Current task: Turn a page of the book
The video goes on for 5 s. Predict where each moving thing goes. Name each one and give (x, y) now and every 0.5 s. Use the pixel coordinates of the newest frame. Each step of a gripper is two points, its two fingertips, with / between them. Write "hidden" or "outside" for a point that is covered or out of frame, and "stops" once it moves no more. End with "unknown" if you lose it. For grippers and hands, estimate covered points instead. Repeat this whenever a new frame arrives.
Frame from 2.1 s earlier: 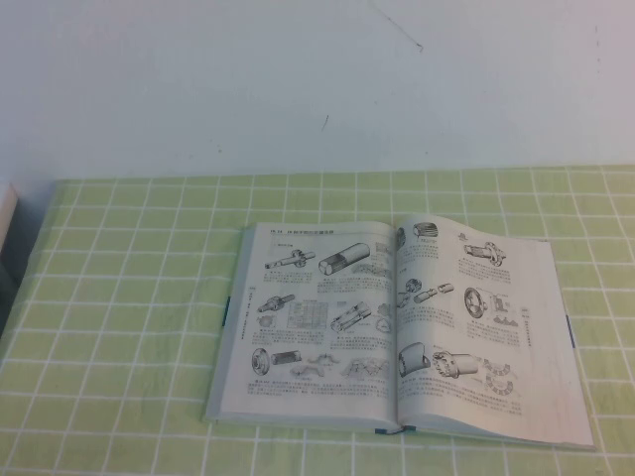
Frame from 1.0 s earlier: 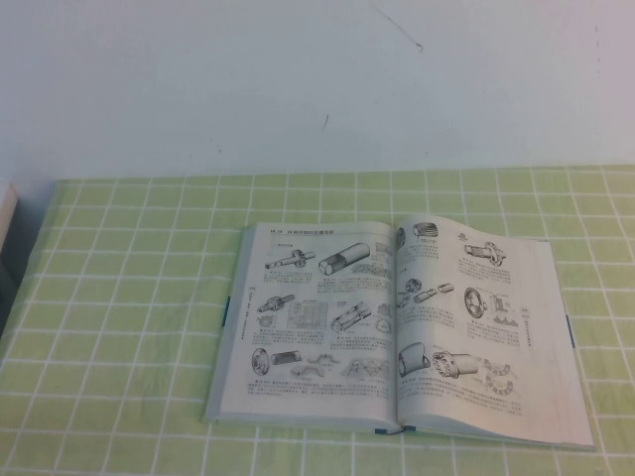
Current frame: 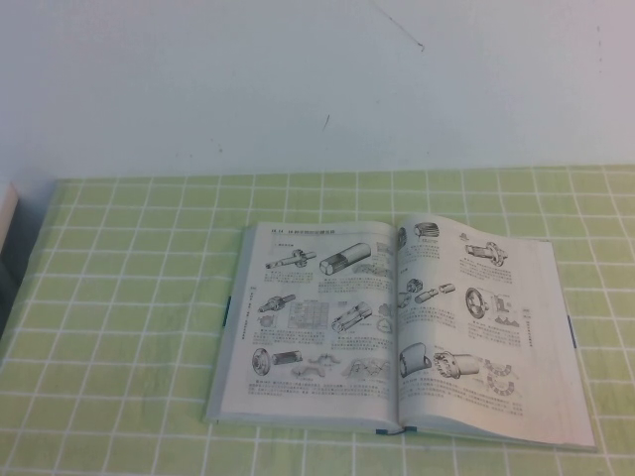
illustrated page with blank back: (474, 328) (474, 328) (474, 328) (474, 328) (474, 328) (474, 328) (474, 328) (469, 325) (450, 318) (433, 314) (424, 312)
robot's left gripper: outside outside (132, 261)/(133, 261) (297, 302)/(298, 302) (340, 297)/(340, 297) (339, 335)/(339, 335) (341, 340)/(341, 340) (341, 341)/(342, 341) (342, 341)/(342, 341) (343, 339)/(343, 339) (363, 271)/(363, 271)
robot's right gripper: outside outside outside (619, 284)/(619, 284) (604, 305)/(612, 303) (537, 318)/(570, 320) (517, 338)/(548, 342) (505, 334)/(534, 340) (478, 327)/(504, 337) (443, 311)/(462, 325) (437, 302)/(453, 315)

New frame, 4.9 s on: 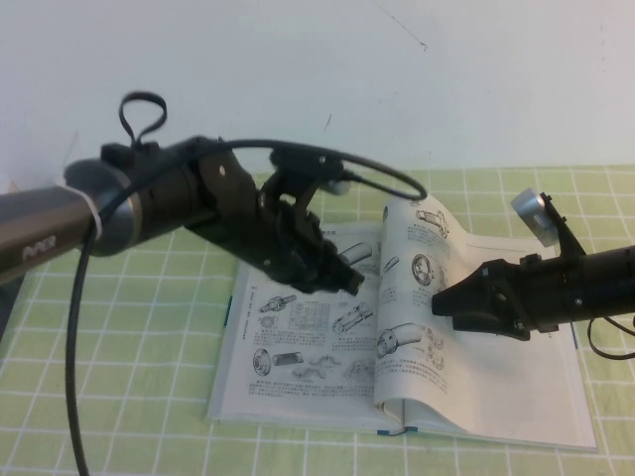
illustrated page with blank back: (424, 312) (424, 312) (424, 312) (424, 312) (429, 313) (434, 314) (443, 316) (474, 328) stops
robot's left gripper: (356, 293)/(356, 293) (439, 292)/(439, 293) (503, 366)/(503, 366) (528, 402)/(528, 402) (494, 410)/(495, 410) (492, 408)/(492, 408) (513, 398)/(513, 398) (514, 399)/(514, 399) (541, 364)/(541, 364) (510, 307)/(511, 307) (380, 298)/(380, 298)
robot's right gripper: (437, 302)/(454, 315) (436, 302)/(453, 316) (436, 303)/(453, 315) (436, 304)/(453, 315) (438, 311)/(455, 320) (440, 317)/(458, 324) (471, 321)/(480, 327) (476, 322)/(477, 322) (520, 281)/(520, 281) (583, 265)/(583, 265) (562, 280)/(588, 279)

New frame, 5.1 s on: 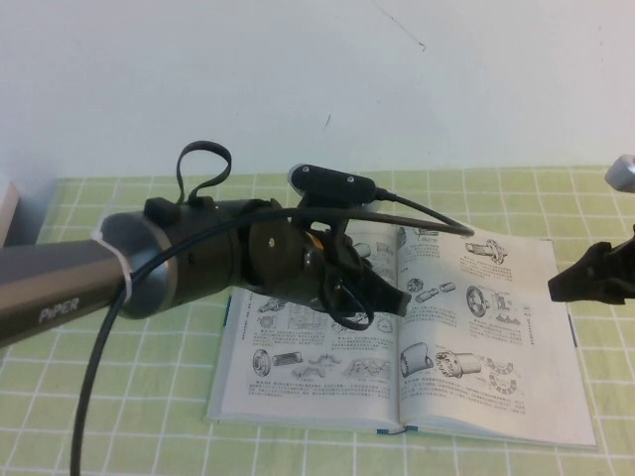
illustrated page with blank back: (474, 328) (474, 328) (474, 328) (474, 328) (474, 328) (474, 328) (474, 328) (474, 328) (467, 326) (461, 323) (462, 324)
robot's left gripper: (388, 301)/(389, 301) (409, 332)/(409, 332) (412, 341)/(412, 342) (413, 342)/(413, 342) (413, 342)/(413, 342) (413, 343)/(413, 343) (413, 343)/(413, 343) (413, 343)/(413, 343) (424, 339)/(424, 339) (419, 335)/(419, 335) (383, 355)/(383, 355)
robot's right gripper: (554, 287)/(582, 287) (524, 323)/(548, 327) (537, 323)/(552, 324) (603, 355)/(604, 355) (590, 313)/(603, 311) (540, 311)/(554, 308) (540, 337)/(549, 337) (538, 338)/(545, 339) (527, 337)/(534, 337) (517, 335)/(523, 336) (502, 325)/(508, 325)

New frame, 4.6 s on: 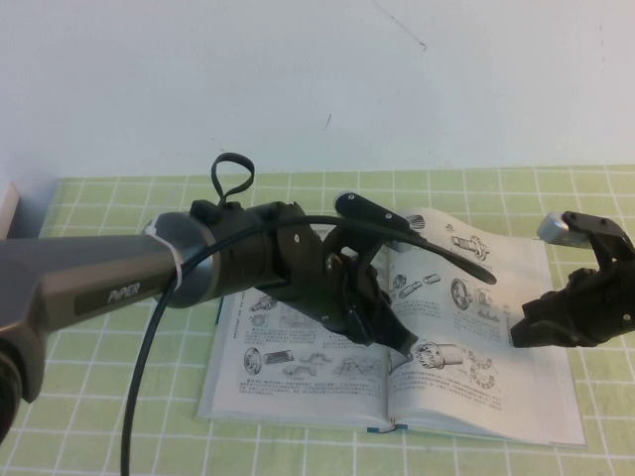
illustrated page with blank back: (460, 322) (462, 324) (464, 326) (464, 326) (464, 326) (458, 324) (450, 320) (435, 312) (414, 305) (407, 303) (407, 303)
robot's left gripper: (407, 337)/(407, 337) (383, 359)/(383, 359) (383, 359)/(383, 359) (383, 359)/(384, 359) (383, 359)/(383, 359) (382, 359)/(382, 359) (381, 360)/(381, 360) (381, 360)/(381, 360) (381, 357)/(381, 357) (393, 287)/(393, 287) (529, 430)/(529, 430)
robot's right gripper: (514, 335)/(520, 336) (500, 320)/(506, 320) (545, 316)/(545, 316) (523, 322)/(536, 321) (522, 329)/(549, 330) (507, 331)/(532, 338) (496, 322)/(516, 329) (476, 320)/(492, 328) (435, 315)/(448, 323) stops

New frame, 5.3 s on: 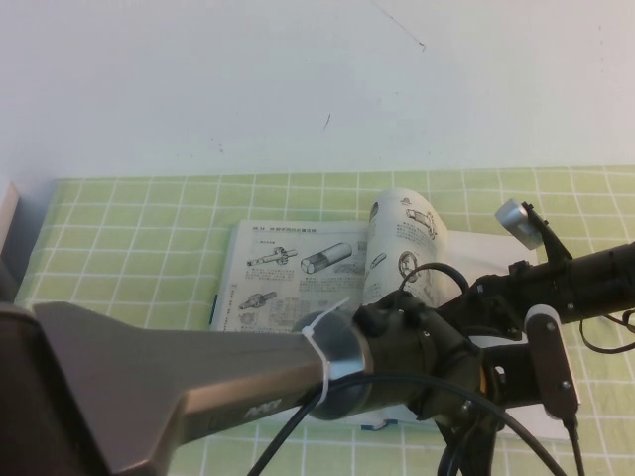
illustrated page with blank back: (407, 303) (409, 304) (422, 307) (432, 310) (432, 310) (384, 310) (335, 310) (305, 310) stops
robot's left gripper: (514, 443)/(514, 443) (498, 430)/(498, 430) (497, 430)/(497, 430) (495, 431)/(495, 431) (493, 430)/(493, 431) (474, 408)/(474, 408) (401, 353)/(401, 353) (361, 291)/(361, 291) (267, 221)/(267, 222) (171, 292)/(172, 292) (20, 377)/(21, 377)
robot's right gripper: (436, 320)/(447, 326) (437, 323)/(448, 328) (452, 325)/(461, 330) (476, 324)/(477, 325) (519, 332)/(519, 332) (519, 341)/(519, 341) (520, 342)/(521, 342) (524, 341)/(525, 341) (559, 235)/(560, 235) outside outside

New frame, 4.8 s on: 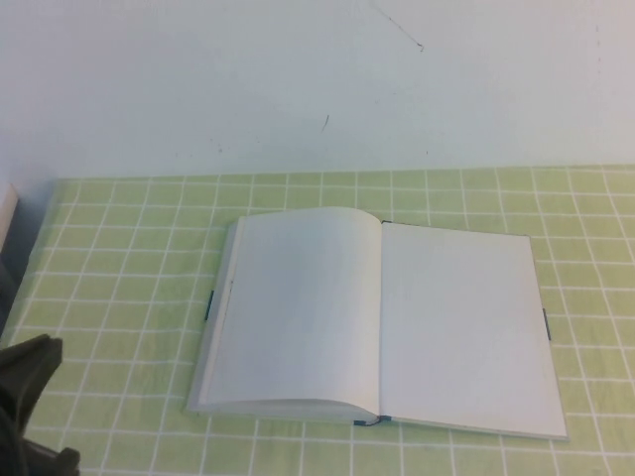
robot's left gripper: (69, 348)/(69, 348) outside outside outside outside outside outside outside (23, 469)/(23, 469) outside outside

